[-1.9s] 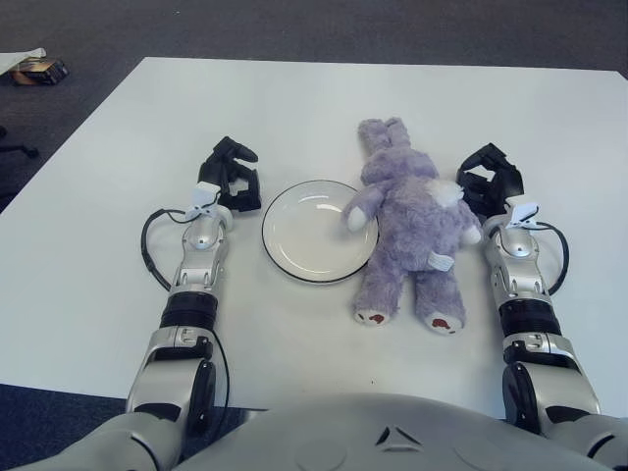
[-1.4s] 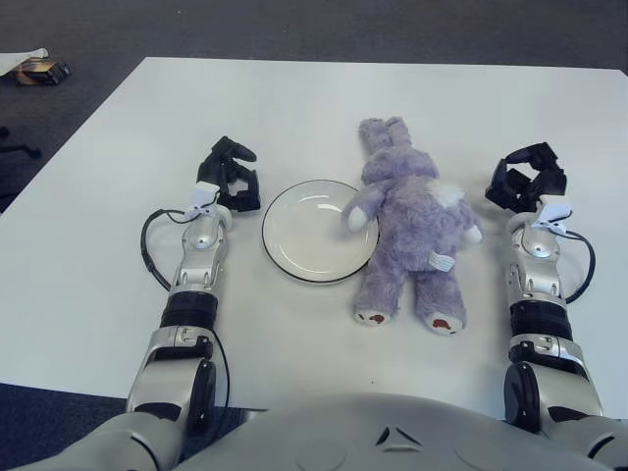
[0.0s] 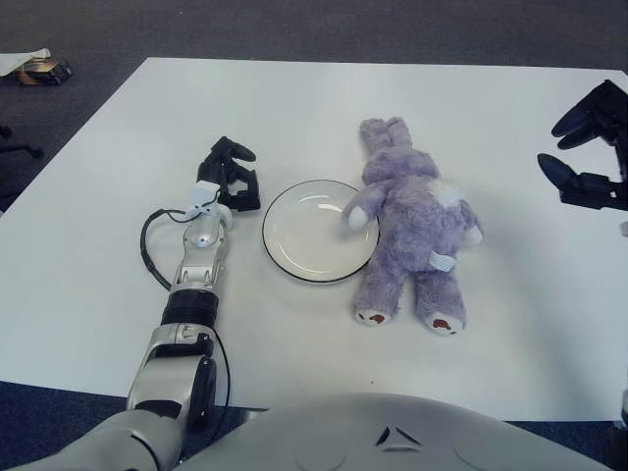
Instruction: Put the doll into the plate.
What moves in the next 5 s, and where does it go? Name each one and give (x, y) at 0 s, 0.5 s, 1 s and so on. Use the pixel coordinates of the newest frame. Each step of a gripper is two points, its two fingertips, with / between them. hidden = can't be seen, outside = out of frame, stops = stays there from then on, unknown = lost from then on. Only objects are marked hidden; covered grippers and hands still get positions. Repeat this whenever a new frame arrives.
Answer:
right gripper: (539, 156)/(552, 133) (540, 177)/(547, 136) (514, 200)/(519, 140) (488, 223)/(491, 143) (473, 225)/(475, 128) (463, 225)/(466, 117) (462, 235)/(452, 121) (468, 249)/(440, 136) (471, 257)/(436, 148) (473, 265)/(432, 159) (465, 262)/(421, 157)

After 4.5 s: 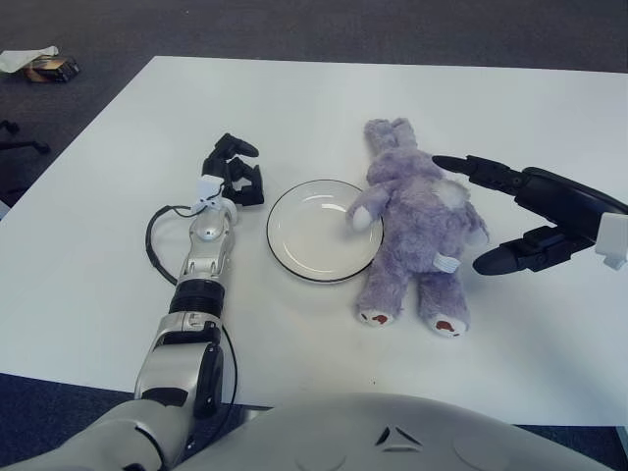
left gripper: (238, 164)/(258, 154) (241, 165)/(261, 154) (244, 165)/(264, 155) (246, 166)/(267, 155) (246, 166)/(267, 156) (246, 167)/(268, 156) (247, 168)/(268, 158) stops
right gripper: (473, 265)/(432, 159) (465, 262)/(421, 157) (457, 258)/(410, 155) (449, 255)/(399, 153) (435, 250)/(389, 156) (423, 248)/(381, 161) (421, 254)/(381, 168) (422, 260)/(381, 174) (426, 267)/(384, 187) (435, 270)/(398, 206) (434, 256)/(412, 201)

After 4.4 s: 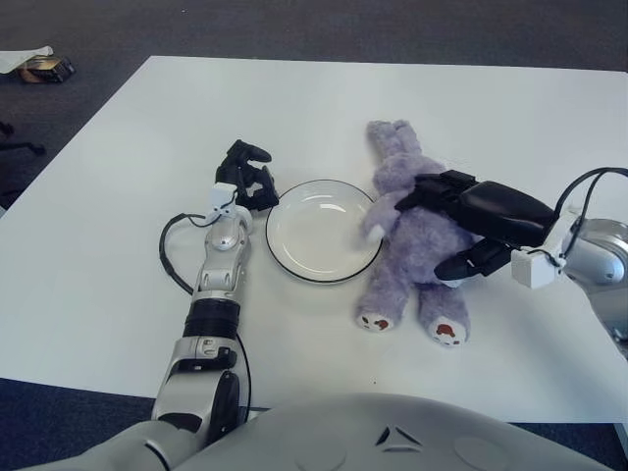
purple plush bunny doll: (423, 232) (427, 223) (431, 215) (432, 212) (433, 210) (440, 203) (445, 193) (446, 178) (444, 163) (441, 149) (437, 135)
right gripper: (436, 273)/(395, 207) (434, 259)/(409, 202) (433, 244)/(422, 196) (437, 241)/(425, 197) (444, 237)/(428, 195) (456, 219)/(440, 180) (467, 197)/(452, 161) (478, 166)/(464, 136) (480, 148)/(469, 123) (478, 139)/(469, 119) (475, 129)/(469, 115)

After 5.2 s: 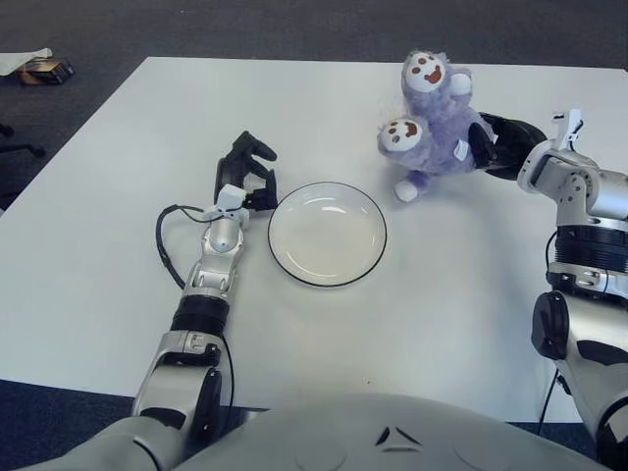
purple plush bunny doll: (436, 130) (412, 132) (383, 142) (358, 153) stops
left gripper: (252, 165)/(276, 158) (283, 168)/(282, 138) (297, 170)/(286, 123) (299, 171)/(288, 112) (296, 171)/(283, 111) (295, 171)/(281, 112) (293, 175)/(280, 118) (290, 178)/(277, 122) stops
right gripper: (474, 126)/(469, 114) (452, 133)/(445, 122) (423, 150)/(425, 132) (396, 169)/(411, 140) (391, 167)/(406, 138) (393, 160)/(405, 134) (419, 146)/(417, 136) (431, 159)/(431, 143) (437, 168)/(436, 136) (433, 175)/(429, 116) (424, 177)/(425, 101)

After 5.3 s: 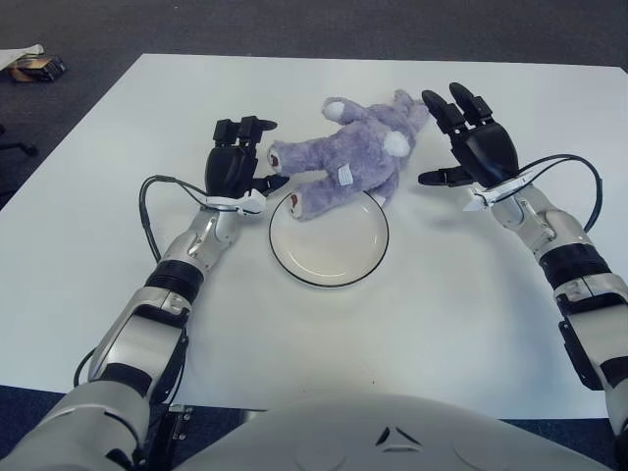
purple plush bunny doll: (355, 153) (355, 153) (355, 153) (355, 153) (355, 153) (354, 153) (352, 153) (356, 155) (363, 158) (367, 157) (369, 148)
right gripper: (418, 179)/(423, 92) (407, 179)/(403, 95) (395, 180)/(383, 98) (389, 182)/(369, 103) (386, 182)/(363, 105) (386, 183)/(357, 108) (386, 183)/(356, 111) (390, 169)/(364, 122) (394, 163)/(368, 126) (398, 161)/(373, 125) (403, 155)/(382, 120)

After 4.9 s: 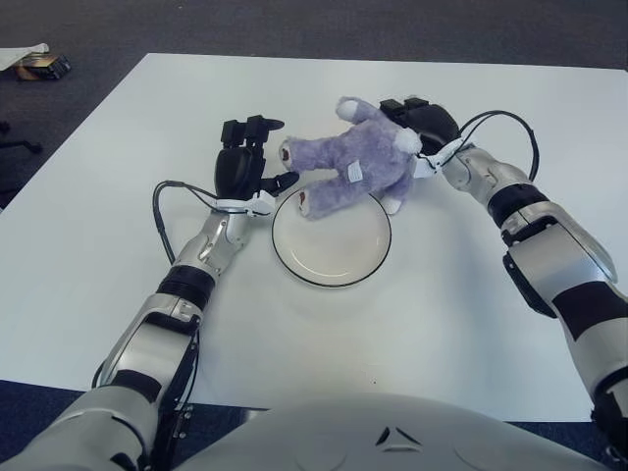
purple plush bunny doll: (369, 151) (369, 137) (375, 114) (381, 91) (386, 77) (390, 72) (393, 61) (391, 28) (409, 6) (430, 10) (419, 24)
left gripper: (298, 174)/(285, 124) (297, 172)/(282, 123) (296, 171)/(279, 123) (295, 170)/(277, 122) (293, 169)/(275, 121) (292, 169)/(275, 121) (290, 168)/(272, 119) (287, 166)/(269, 117) (285, 165)/(268, 114) (285, 164)/(266, 112) (284, 163)/(263, 107)
right gripper: (402, 155)/(380, 121) (405, 155)/(389, 117) (403, 162)/(392, 121) (402, 152)/(388, 117) (390, 130)/(388, 109) (386, 118)/(388, 102) (390, 86)/(394, 74) (396, 28)/(405, 26) (421, 2)/(427, 7) (420, 12)/(427, 16) (397, 58)/(410, 41)

